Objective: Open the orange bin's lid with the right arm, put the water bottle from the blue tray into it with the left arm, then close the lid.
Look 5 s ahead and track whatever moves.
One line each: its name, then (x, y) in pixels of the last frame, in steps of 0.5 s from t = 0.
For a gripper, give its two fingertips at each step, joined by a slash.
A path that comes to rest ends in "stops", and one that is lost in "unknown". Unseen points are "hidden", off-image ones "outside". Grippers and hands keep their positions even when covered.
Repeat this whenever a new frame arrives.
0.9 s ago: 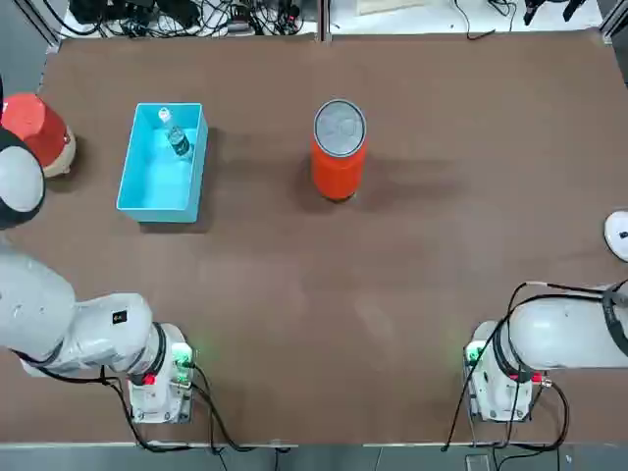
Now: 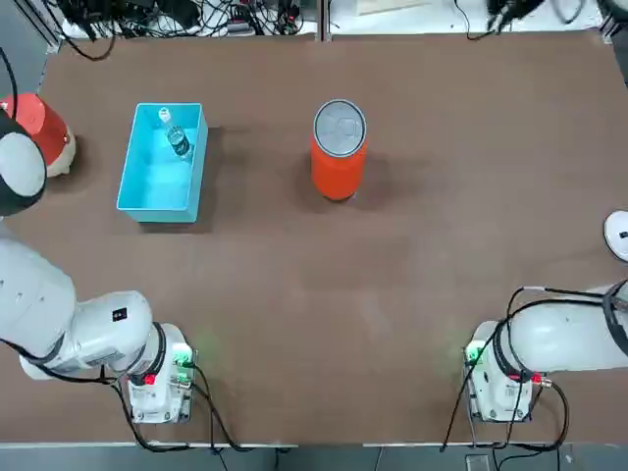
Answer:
clear water bottle: (177, 136) (177, 136) (177, 136) (176, 136) (172, 129) (165, 113) (158, 96) (187, 69) (244, 67) (298, 86) (321, 105)
left gripper: (92, 40)/(110, 34) (121, 80)/(145, 75) (142, 111)/(169, 107) (151, 123)/(172, 119) (154, 116)/(168, 112) (145, 95)/(159, 91) (136, 74)/(150, 70) (167, 46)/(181, 42) (224, 43)/(238, 38) (281, 65)/(295, 60) (305, 86)/(320, 79)
right gripper: (490, 30)/(498, 32) (425, 66)/(430, 67) (374, 92)/(378, 93) (347, 109)/(351, 110) (332, 123)/(336, 124) (329, 126)/(333, 126) (326, 128)/(330, 129) (345, 103)/(349, 104) (372, 80)/(376, 81) (386, 72)/(390, 73) (387, 72)/(391, 73)

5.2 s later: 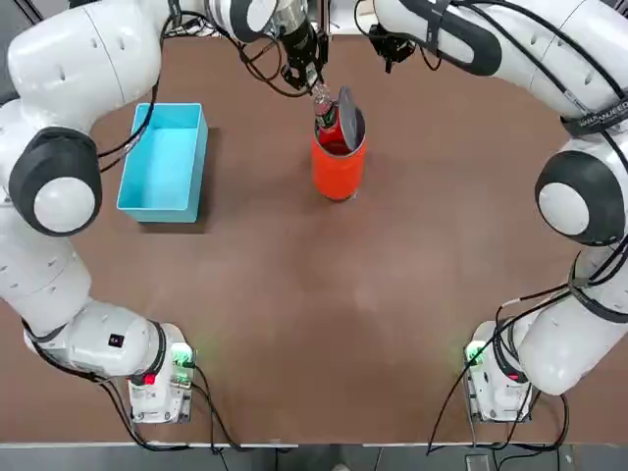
left gripper: (308, 90)/(324, 82) (275, 69)/(299, 55) (230, 52)/(259, 37) (168, 41)/(195, 31) (118, 31)/(144, 26) (120, 31)/(145, 26) (119, 31)/(145, 25) (116, 30)/(141, 24) (113, 29)/(138, 23) stops
right gripper: (387, 72)/(391, 73) (387, 72)/(391, 73) (379, 79)/(383, 80) (360, 97)/(364, 98) (343, 114)/(347, 115) (333, 122)/(337, 123) (329, 119)/(333, 120) (347, 106)/(350, 107) (364, 93)/(368, 93) (394, 74)/(398, 74) (472, 34)/(479, 34)

